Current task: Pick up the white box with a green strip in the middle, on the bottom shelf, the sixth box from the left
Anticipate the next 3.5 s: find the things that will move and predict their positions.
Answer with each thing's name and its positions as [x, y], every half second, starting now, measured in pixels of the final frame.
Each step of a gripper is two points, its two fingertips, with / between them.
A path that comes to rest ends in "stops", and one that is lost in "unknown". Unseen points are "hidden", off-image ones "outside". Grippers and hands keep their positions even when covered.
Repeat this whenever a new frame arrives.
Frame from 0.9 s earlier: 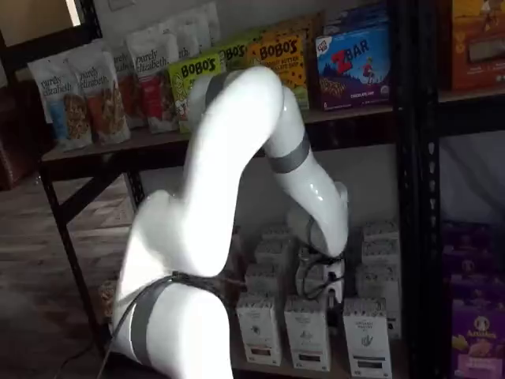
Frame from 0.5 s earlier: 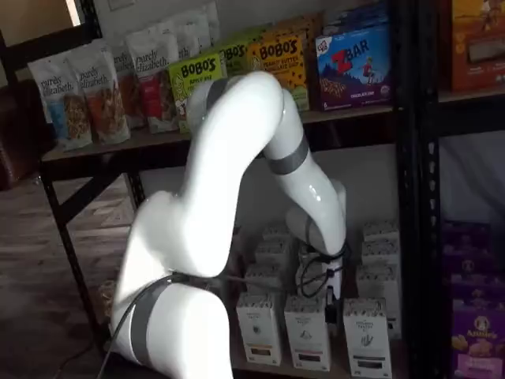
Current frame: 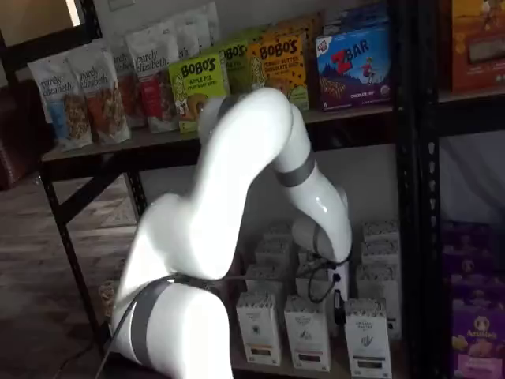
white box with green strip: [368, 339] [368, 339] [368, 339] [368, 339] [368, 339] [367, 339] [365, 341] [357, 346]
gripper: [341, 320]/[342, 292] [348, 321]/[349, 294] [353, 326]/[354, 301] [355, 329]/[356, 303] [355, 328]/[356, 306] [356, 327]/[356, 309] [355, 326]/[355, 310] [347, 331]/[347, 315]

